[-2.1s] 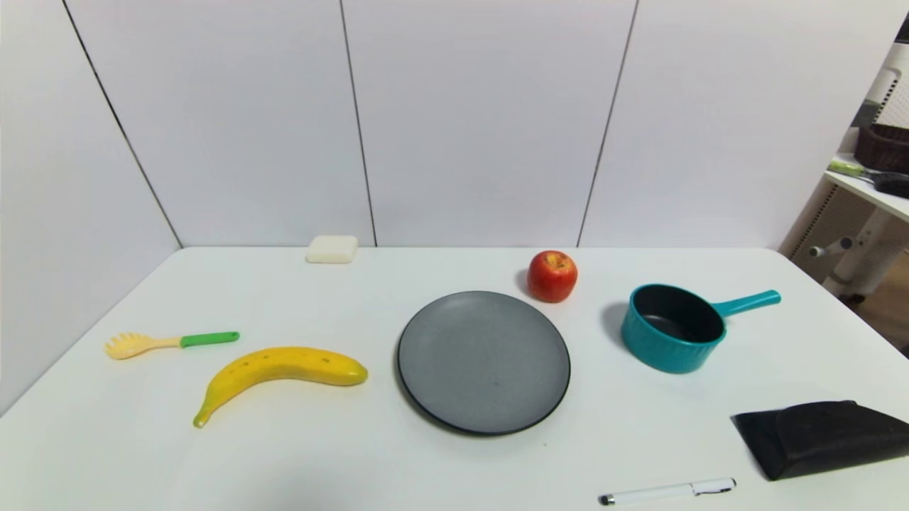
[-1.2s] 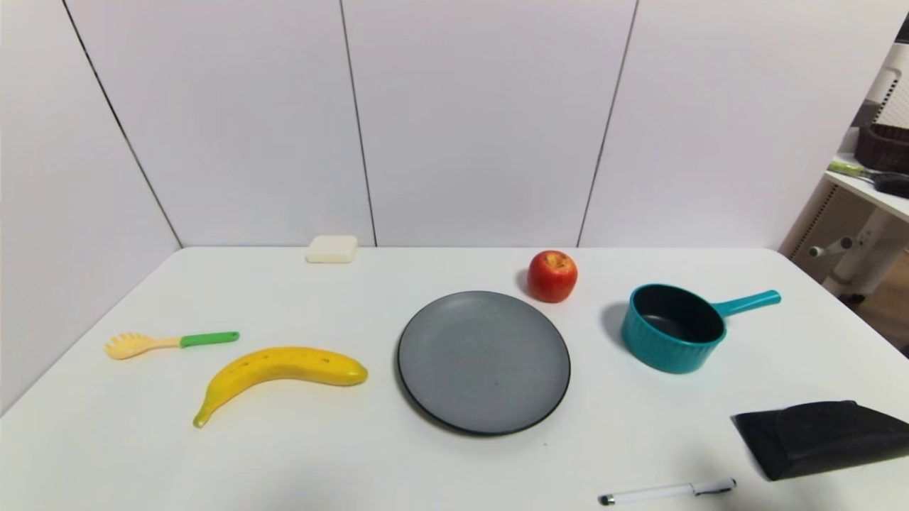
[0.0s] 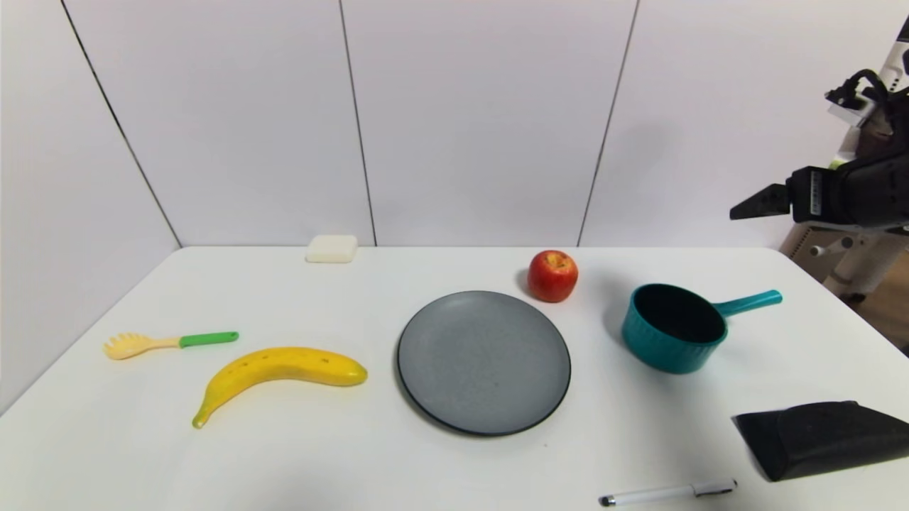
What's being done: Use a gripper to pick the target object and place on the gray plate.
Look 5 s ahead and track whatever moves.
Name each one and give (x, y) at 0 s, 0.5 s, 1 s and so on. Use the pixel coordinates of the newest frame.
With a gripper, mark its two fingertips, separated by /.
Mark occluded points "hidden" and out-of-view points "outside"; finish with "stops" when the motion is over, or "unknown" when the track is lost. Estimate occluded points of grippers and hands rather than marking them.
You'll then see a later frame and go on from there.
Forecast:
teal saucepan: (683, 325) (683, 325) (683, 325) (683, 325) (683, 325) (685, 329) (689, 342) (680, 334) (669, 328) (639, 332) (586, 345)
robot's right gripper: (738, 206)/(823, 214) (735, 229)/(832, 252) (723, 255)/(812, 296) (708, 266)/(780, 316) (701, 278)/(770, 327) (723, 298)/(751, 318) (734, 306)/(742, 312) (737, 278)/(746, 284) (713, 260)/(723, 267) (678, 258)/(689, 264) (616, 263)/(627, 268)

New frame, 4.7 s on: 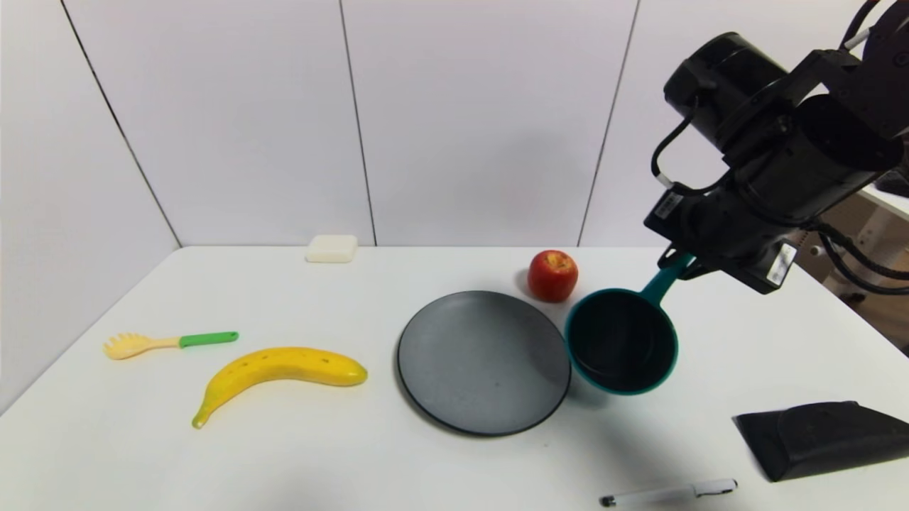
teal saucepan: (626, 335) (565, 350) (532, 346) (501, 341) (481, 339) (488, 345) (495, 350) (487, 351) stops
robot's right gripper: (661, 255)/(672, 261) (592, 261)/(602, 266) (545, 254)/(555, 259) (498, 247)/(506, 252) (502, 259)/(511, 263) (505, 264)/(513, 268) (505, 272)/(513, 275) (492, 264)/(531, 280) (550, 221)/(615, 252) (823, 243)/outside outside

